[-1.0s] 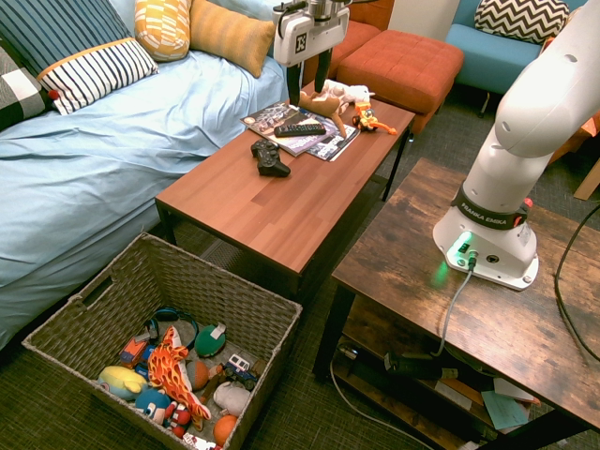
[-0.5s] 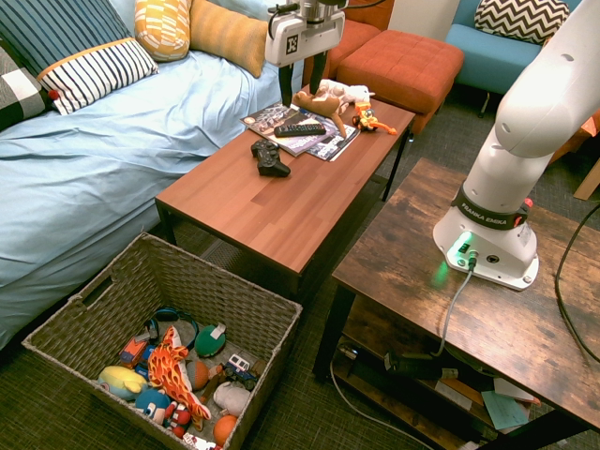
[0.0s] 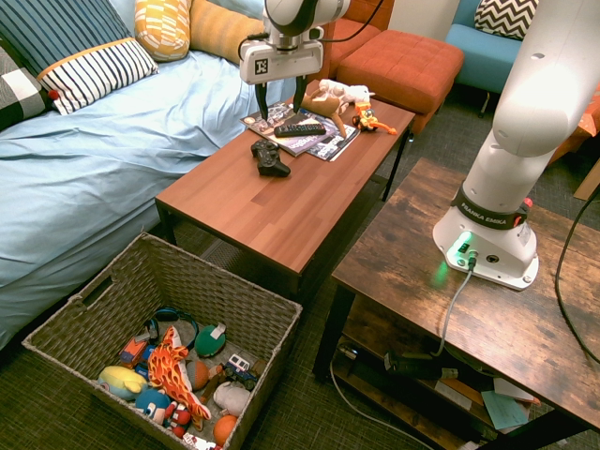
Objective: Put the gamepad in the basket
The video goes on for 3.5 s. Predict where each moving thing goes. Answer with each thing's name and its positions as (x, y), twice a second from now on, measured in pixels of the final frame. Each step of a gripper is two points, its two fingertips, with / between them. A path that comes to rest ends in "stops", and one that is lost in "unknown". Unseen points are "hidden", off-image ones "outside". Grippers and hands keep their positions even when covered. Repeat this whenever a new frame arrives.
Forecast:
black gamepad: (269, 158) (269, 158) (269, 158) (269, 158) (269, 158) (261, 151) (251, 143) (213, 181)
gripper: (294, 110)/(266, 117) (275, 128)/(248, 134) (277, 144)/(252, 151) (279, 150)/(254, 158) (278, 153)/(255, 159) (272, 151)/(257, 156) (254, 141)/(239, 147) (216, 165)/(200, 178)

